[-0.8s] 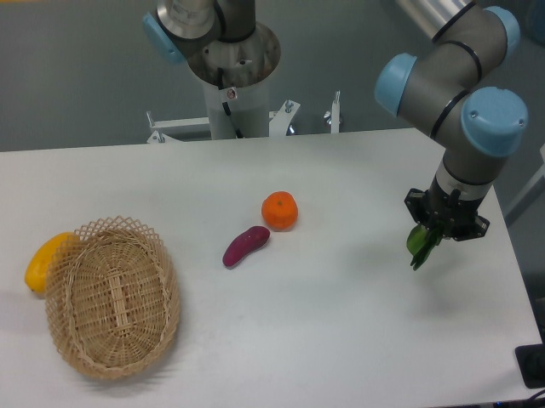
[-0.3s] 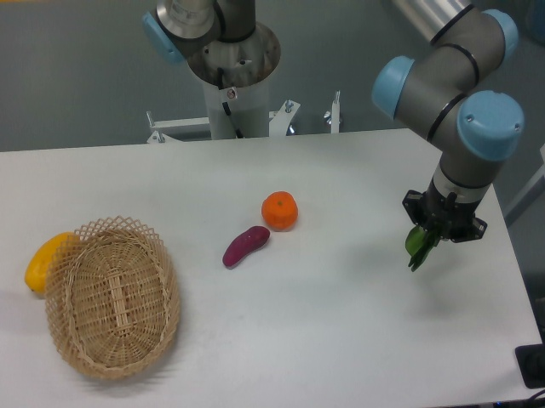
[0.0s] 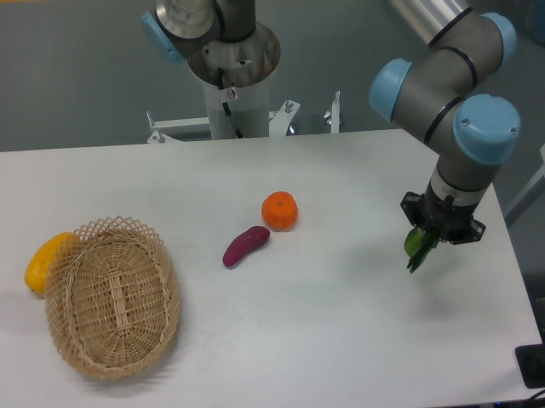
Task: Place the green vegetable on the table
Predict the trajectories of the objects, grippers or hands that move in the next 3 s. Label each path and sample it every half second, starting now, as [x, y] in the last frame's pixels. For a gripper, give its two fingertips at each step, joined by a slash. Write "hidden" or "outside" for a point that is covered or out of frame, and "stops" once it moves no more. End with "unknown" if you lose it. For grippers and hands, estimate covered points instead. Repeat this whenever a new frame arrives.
green bok choy: [428, 238] [410, 242] [344, 264] [316, 294] [302, 322] [311, 331] [310, 331]
gripper: [437, 244]/[425, 238] [420, 247]/[409, 241] [345, 274]/[334, 267] [297, 293]/[277, 280] [289, 292]/[251, 265] [341, 286]/[298, 262] [433, 253]/[386, 230]

